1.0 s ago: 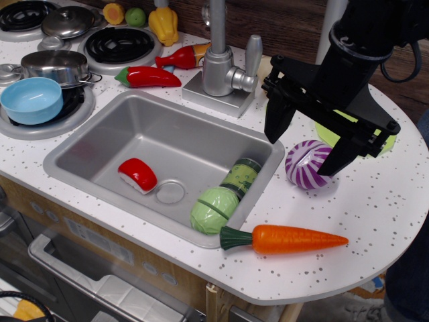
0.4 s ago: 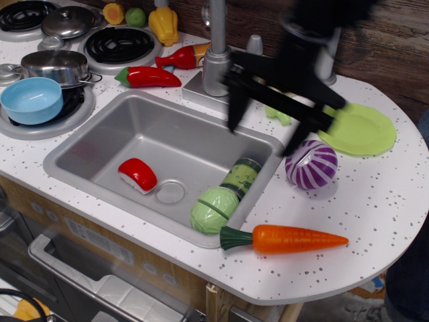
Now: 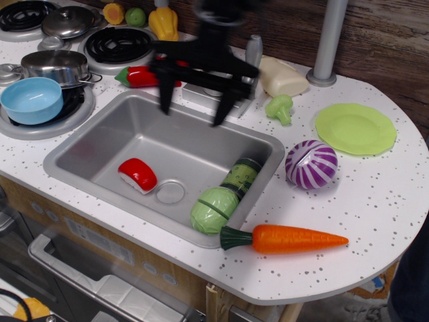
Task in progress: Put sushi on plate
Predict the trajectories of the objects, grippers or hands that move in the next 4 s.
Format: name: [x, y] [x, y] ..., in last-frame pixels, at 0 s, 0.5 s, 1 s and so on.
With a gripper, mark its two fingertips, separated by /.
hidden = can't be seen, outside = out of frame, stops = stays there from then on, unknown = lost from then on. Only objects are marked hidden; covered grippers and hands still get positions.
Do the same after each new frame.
red and white toy sushi: [137, 176] [137, 176] [138, 175] [143, 164] [149, 146] [172, 126] [249, 105] [310, 99] [340, 107]
black robot gripper: [165, 113]/[215, 125] [129, 145]/[173, 147] [116, 173]/[156, 169] [122, 170]/[158, 168] [131, 155]/[164, 160] [157, 137]/[184, 148] [236, 114]/[256, 130] [294, 107]/[315, 123] [324, 114]/[346, 130]

